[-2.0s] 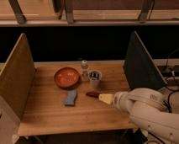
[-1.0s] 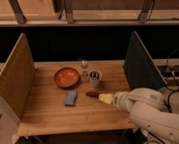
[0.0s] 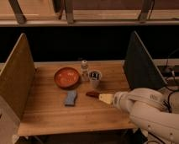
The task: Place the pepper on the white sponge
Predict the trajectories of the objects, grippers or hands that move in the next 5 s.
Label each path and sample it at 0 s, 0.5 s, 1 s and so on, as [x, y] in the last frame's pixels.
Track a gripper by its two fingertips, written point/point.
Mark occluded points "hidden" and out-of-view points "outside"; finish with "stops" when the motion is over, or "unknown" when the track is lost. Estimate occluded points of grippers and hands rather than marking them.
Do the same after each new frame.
robot's right gripper: [101, 96]/[123, 97] [98, 96]/[119, 94] [92, 100]/[111, 94] [89, 107]/[105, 99] [89, 113]/[104, 102] [96, 119]/[107, 102] [97, 113]/[108, 97] [104, 115]/[113, 98] [104, 113]/[109, 96] [101, 106]/[103, 89] [97, 102]/[100, 86]

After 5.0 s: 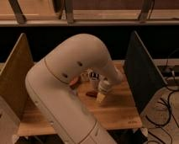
dark red pepper: [95, 95] [95, 95] [95, 95] [93, 97] [92, 96] [86, 93] [78, 90] [73, 91] [72, 94] stops
robot's right gripper: [97, 102]/[100, 86] [96, 104]/[100, 89] [93, 107]/[96, 92] [92, 102]/[94, 94] [92, 96]/[92, 95] [86, 93]/[86, 92] [80, 90]/[80, 89] [72, 91]/[72, 90] [72, 94]/[72, 93] [72, 98]/[72, 90] [73, 101]/[72, 86]

